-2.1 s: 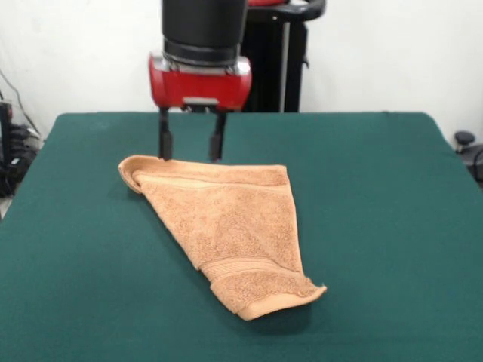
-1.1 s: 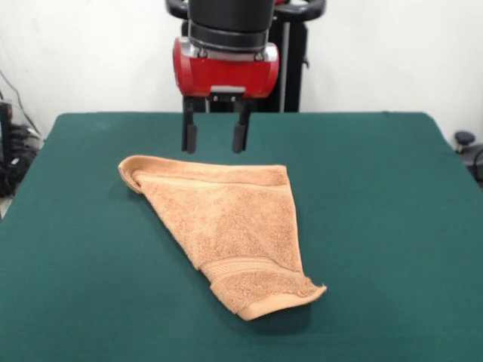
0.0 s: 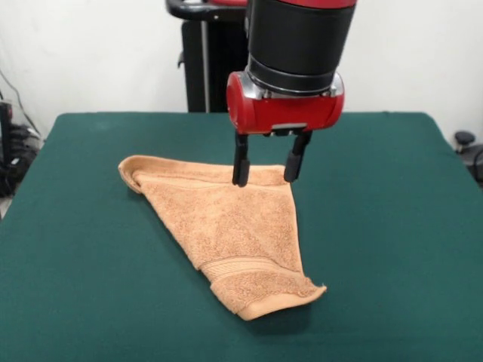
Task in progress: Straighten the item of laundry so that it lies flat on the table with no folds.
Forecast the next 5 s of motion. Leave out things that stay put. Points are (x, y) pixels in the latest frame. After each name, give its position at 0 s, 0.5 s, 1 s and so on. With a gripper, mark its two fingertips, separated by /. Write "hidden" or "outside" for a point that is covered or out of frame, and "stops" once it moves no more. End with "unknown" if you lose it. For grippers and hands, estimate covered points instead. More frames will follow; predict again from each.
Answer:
gripper: (291, 182)/(253, 186) (289, 198)/(250, 201) (300, 194)/(258, 198) (323, 187)/(279, 191) (333, 206)/(287, 210) (330, 199)/(282, 202) (334, 189)/(285, 192) (325, 192)/(280, 194) (299, 208)/(255, 210) (291, 217)/(248, 219) (285, 231)/(242, 233)

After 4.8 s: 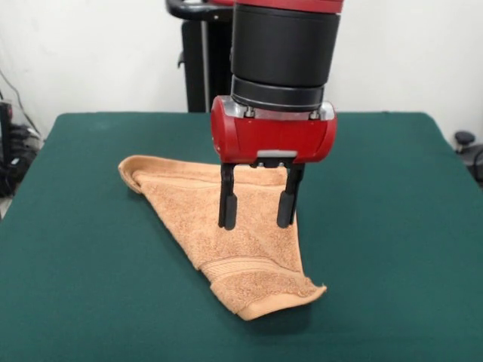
gripper: (284, 227)/(242, 228) (285, 233)/(243, 234) (285, 241)/(244, 243) (274, 257)/(237, 259) (275, 272)/(242, 276) stops

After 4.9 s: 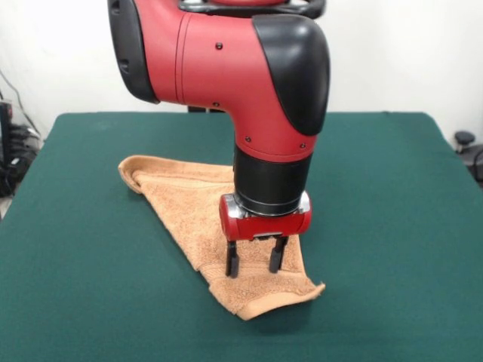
gripper: (274, 273)/(242, 276) (273, 270)/(241, 273) (272, 267)/(238, 270) (270, 267)/(236, 270) (270, 267)/(236, 270) (264, 270)/(230, 272) (262, 271)/(228, 274) (196, 241)/(158, 240) (153, 179)/(112, 172) (175, 125)/(128, 115) (131, 117)/(86, 106)

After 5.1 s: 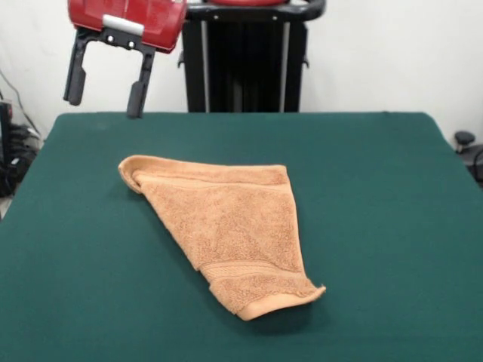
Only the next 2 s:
gripper: (134, 118)/(89, 107) (148, 120)/(104, 111) stops

